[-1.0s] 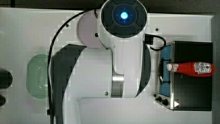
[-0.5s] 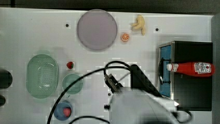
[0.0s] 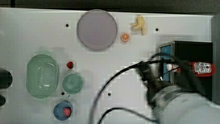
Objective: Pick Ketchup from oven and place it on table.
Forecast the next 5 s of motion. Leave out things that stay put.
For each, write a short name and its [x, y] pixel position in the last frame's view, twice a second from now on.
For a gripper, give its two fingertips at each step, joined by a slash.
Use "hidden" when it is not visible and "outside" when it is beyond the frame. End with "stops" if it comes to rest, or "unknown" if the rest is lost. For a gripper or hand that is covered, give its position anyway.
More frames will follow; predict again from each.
red ketchup bottle: [192, 69] [192, 69] [192, 69] [192, 69] [191, 70] [193, 68] [198, 69] [192, 63] hidden hidden hidden
gripper: [153, 95]/[140, 70] [179, 90]/[174, 68] [199, 88]/[197, 68] [208, 81]/[207, 63] [198, 80]/[198, 63] [198, 78]/[198, 64] [202, 76]/[202, 63] [201, 71]/[199, 56] [163, 53]/[155, 38] [118, 55]/[108, 44] [112, 67]/[105, 57]

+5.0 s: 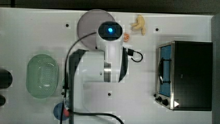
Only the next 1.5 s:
gripper: [113, 68]/[107, 59] [121, 75]/[116, 66] [120, 83]/[113, 71] [118, 65]/[109, 50]

